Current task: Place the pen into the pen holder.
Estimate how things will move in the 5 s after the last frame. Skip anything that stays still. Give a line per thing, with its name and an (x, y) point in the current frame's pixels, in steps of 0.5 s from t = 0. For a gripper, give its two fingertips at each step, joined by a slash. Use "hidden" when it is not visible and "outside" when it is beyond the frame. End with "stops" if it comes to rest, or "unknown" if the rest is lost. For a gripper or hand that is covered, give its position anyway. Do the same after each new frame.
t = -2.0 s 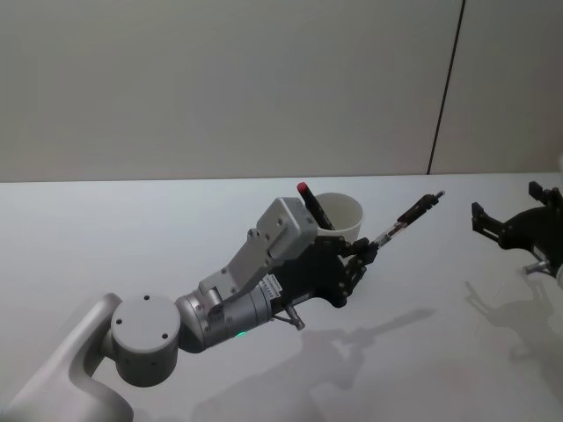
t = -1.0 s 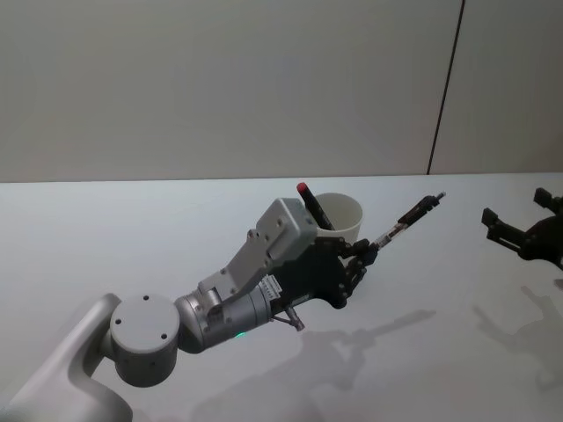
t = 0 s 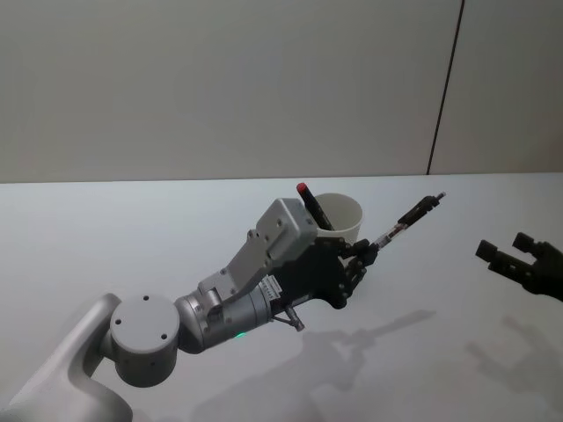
robot's right gripper: (480, 250)/(517, 239) (470, 253)/(501, 248) (459, 244)/(490, 245) (435, 243)/(468, 250) (415, 232)/(449, 242) (410, 217)/(443, 232) (402, 212)/(435, 230) (397, 208)/(429, 229) (402, 204)/(426, 221) (416, 200)/(425, 208) (422, 198)/(426, 201)

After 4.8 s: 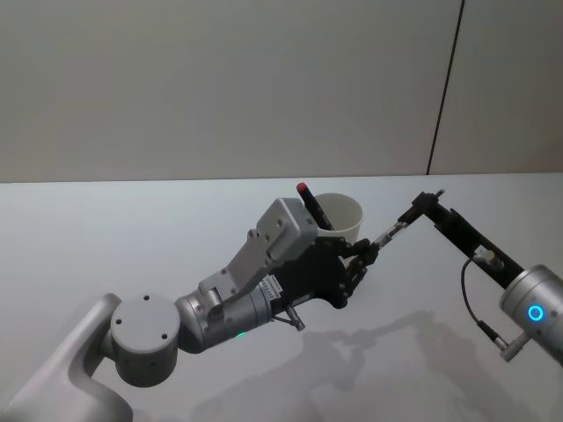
black pen with clear barrel: (395, 229) (396, 227) (398, 222) (408, 201) (405, 185) (392, 179) (382, 170) (372, 163) (360, 172) (350, 203) (350, 222)
robot's left gripper: (365, 251)/(370, 258) (362, 244)/(377, 264) (354, 233)/(386, 276) stops
robot's right gripper: (421, 200)/(425, 203) (423, 195)/(428, 199) (424, 189)/(429, 192) (431, 168)/(436, 170) (421, 153)/(427, 153) (404, 148)/(409, 147) (392, 138)/(396, 137) (381, 134)/(385, 132) (366, 139)/(370, 137) (352, 150)/(361, 146) (340, 156)/(366, 145)

